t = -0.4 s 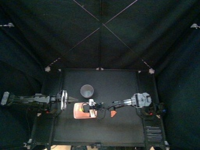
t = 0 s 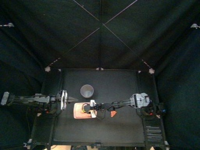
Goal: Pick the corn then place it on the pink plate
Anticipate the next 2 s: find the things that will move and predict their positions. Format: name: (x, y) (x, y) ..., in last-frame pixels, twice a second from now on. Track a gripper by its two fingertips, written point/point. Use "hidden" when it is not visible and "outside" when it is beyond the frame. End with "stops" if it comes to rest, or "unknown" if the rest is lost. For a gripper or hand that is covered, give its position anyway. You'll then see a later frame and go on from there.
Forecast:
right gripper: (85, 106)/(85, 113) (87, 104)/(87, 110) (101, 100)/(102, 106) (111, 99)/(111, 105) (121, 99)/(121, 104)

